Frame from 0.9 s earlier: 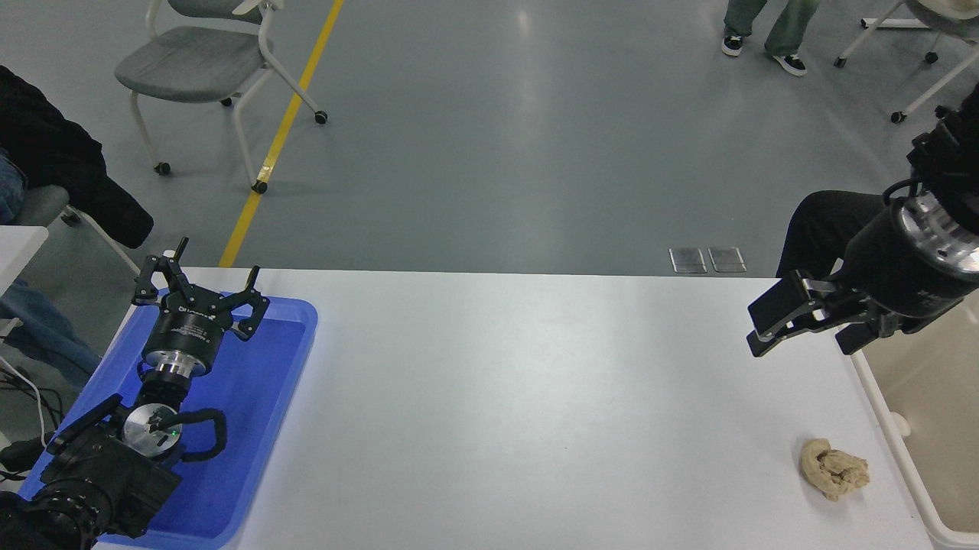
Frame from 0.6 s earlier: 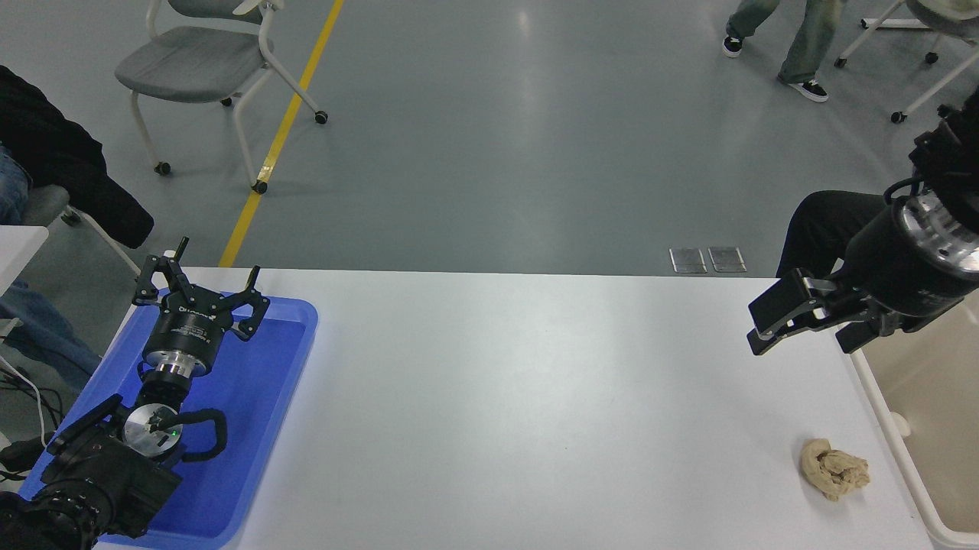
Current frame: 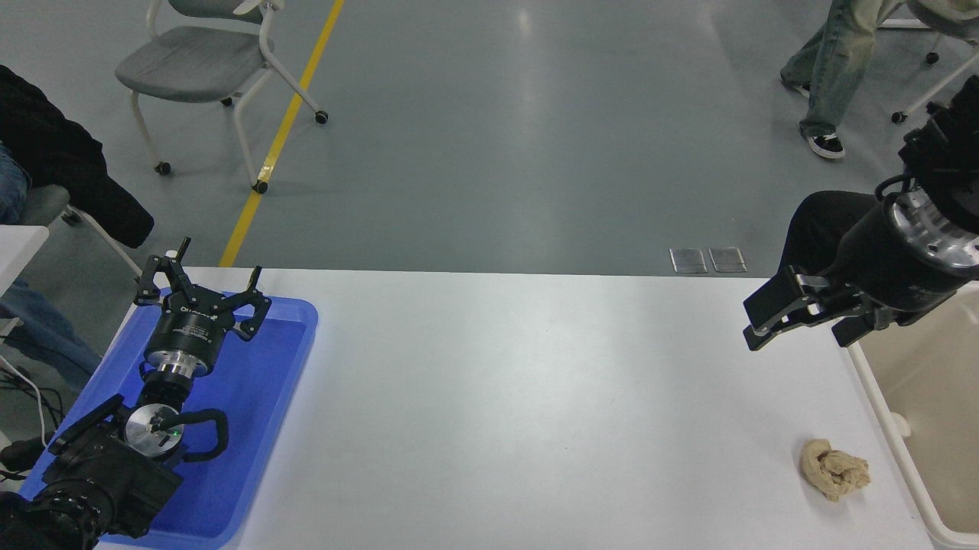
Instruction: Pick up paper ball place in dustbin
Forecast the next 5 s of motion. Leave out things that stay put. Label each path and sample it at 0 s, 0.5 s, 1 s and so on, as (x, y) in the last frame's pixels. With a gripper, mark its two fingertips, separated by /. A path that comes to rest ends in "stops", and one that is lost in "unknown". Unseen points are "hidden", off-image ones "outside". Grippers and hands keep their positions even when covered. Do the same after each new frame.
crumpled brown paper ball: (834, 469) (834, 469) (834, 469) (834, 469) (834, 469) (831, 468) (849, 448) (895, 390) (934, 338) hidden hidden
robot's right gripper: (754, 340)/(837, 337) (784, 347)/(864, 348) (835, 395)/(909, 390) (828, 444)/(897, 441) (810, 466)/(875, 463) (810, 468)/(852, 467) (838, 458)/(838, 458) (902, 386)/(902, 386) (943, 326)/(943, 326) outside outside

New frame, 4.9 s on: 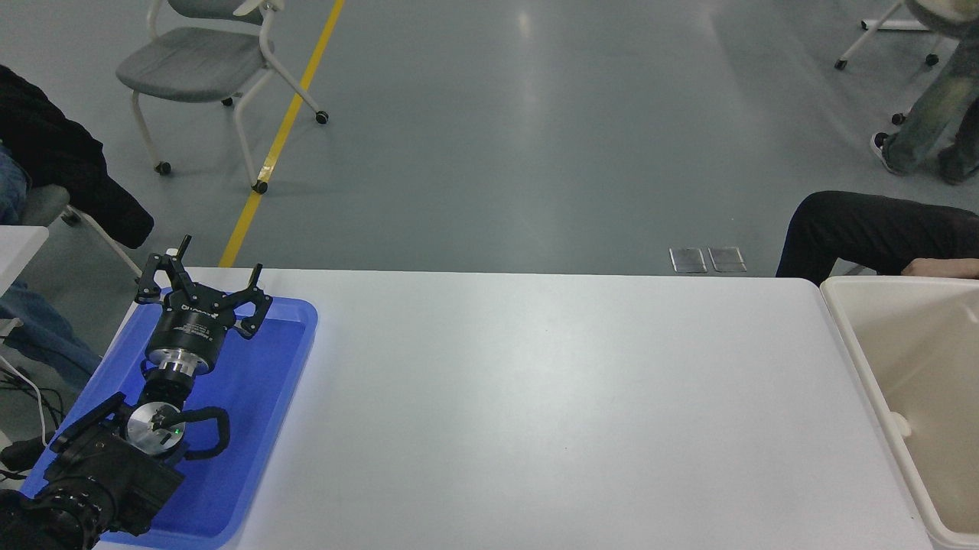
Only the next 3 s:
crumpled brown paper ball: hidden hidden (935, 367) (931, 365) (918, 448) hidden hidden
robot's right gripper: outside outside (948, 368)/(948, 368) (919, 344)/(959, 397) (926, 341)/(962, 396) (884, 269)/(889, 326) (790, 183)/(749, 237)

